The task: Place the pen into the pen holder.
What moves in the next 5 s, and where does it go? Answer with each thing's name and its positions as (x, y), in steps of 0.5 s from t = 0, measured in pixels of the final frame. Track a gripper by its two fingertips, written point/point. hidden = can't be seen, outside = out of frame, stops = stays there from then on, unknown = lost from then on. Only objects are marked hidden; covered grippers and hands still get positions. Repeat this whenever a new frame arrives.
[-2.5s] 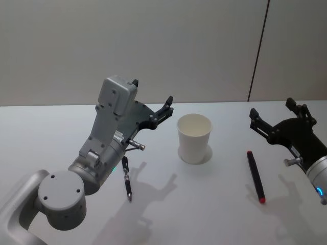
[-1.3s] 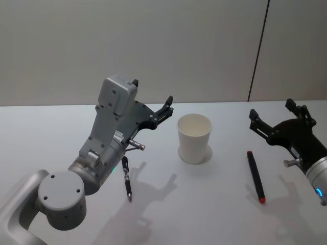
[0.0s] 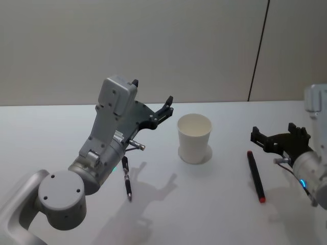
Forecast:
black marker with red ends: (256, 177) (256, 177) (256, 177) (256, 177) (256, 177) (256, 177) (256, 177) (257, 176) (257, 174) (255, 167) (252, 149)
robot's right gripper: (253, 131)/(287, 127) (247, 137)/(279, 134) (241, 144)/(273, 141) (238, 150)/(268, 146) (236, 153)/(266, 149) (236, 154)/(265, 151) (240, 155)/(261, 153) (248, 159)/(255, 158) (249, 159)/(254, 158) (247, 149)/(252, 148) (244, 129)/(249, 128)

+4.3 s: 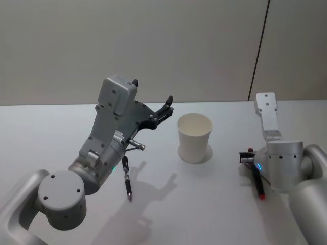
black marker with red ends: (256, 174) (253, 156) (249, 137) (242, 116) (228, 95) (213, 85) (204, 86) (198, 90) (196, 97) (194, 103) (191, 115)
robot's right gripper: (248, 155)/(253, 155) (246, 137)/(251, 137) (241, 116)/(246, 115) (234, 94)/(240, 93) (221, 72)/(226, 70) (205, 63)/(210, 61) (196, 65)/(201, 63) (192, 71)/(197, 69) (189, 78)/(194, 76) (188, 84)/(193, 82) (184, 88)/(195, 84)

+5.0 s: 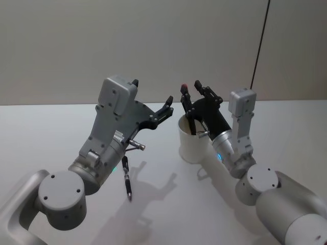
black marker with red ends: (191, 115) (190, 136) (188, 133) (188, 132) (191, 137) stops
robot's left gripper: (136, 86)/(168, 103) (136, 86)/(168, 103) (136, 86)/(168, 103) (136, 86)/(168, 103) (136, 86)/(168, 103) (136, 86)/(168, 103) (136, 86)/(168, 103) (136, 86)/(168, 103) (135, 87)/(168, 104) (129, 96)/(163, 110) (124, 119)/(157, 129)
robot's right gripper: (184, 88)/(195, 84) (177, 91)/(201, 83) (181, 89)/(210, 80) (201, 88)/(229, 80) (226, 92)/(255, 84) (248, 103)/(278, 94) (262, 115)/(292, 106) (272, 123)/(303, 113) (276, 125)/(306, 115) stops

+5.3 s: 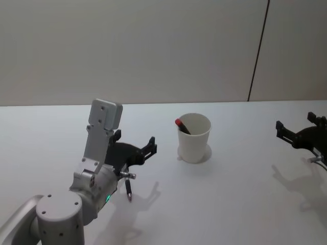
robot's left gripper: (119, 137)/(151, 145) (111, 155)/(142, 163) (107, 163)/(137, 172) (107, 167)/(136, 174) (108, 172)/(137, 177) (110, 175)/(139, 181) (109, 177)/(138, 183) (111, 180)/(136, 185) (119, 186)/(130, 188) (122, 189)/(127, 190) (117, 185)/(122, 186)

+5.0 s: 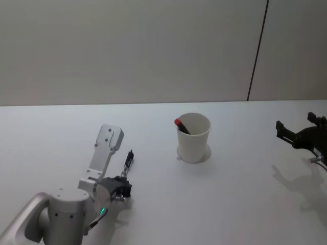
black and silver click pen: (125, 172) (119, 151) (122, 130) (144, 121) (166, 112) (188, 108) (207, 112) (221, 115) (227, 116) (230, 116) (231, 116)
robot's left gripper: (117, 185)/(122, 186) (111, 166)/(116, 167) (114, 146)/(118, 148) (129, 134)/(134, 136) (150, 128)/(155, 131) (173, 126)/(177, 130) (192, 128)/(196, 132) (204, 130)/(208, 134) (211, 131)/(215, 135) (214, 131)/(217, 135) (214, 131)/(218, 136)

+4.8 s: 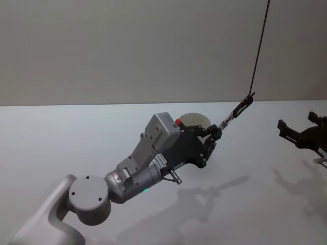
robot's right gripper: (279, 125)/(309, 116) (280, 128)/(306, 121) (271, 132)/(292, 126) (259, 129)/(276, 126) (249, 122)/(264, 120) (240, 115)/(254, 115) (232, 111)/(246, 113) (230, 106)/(244, 110) (230, 104)/(244, 108) (229, 104)/(241, 107) (234, 103)/(239, 105)

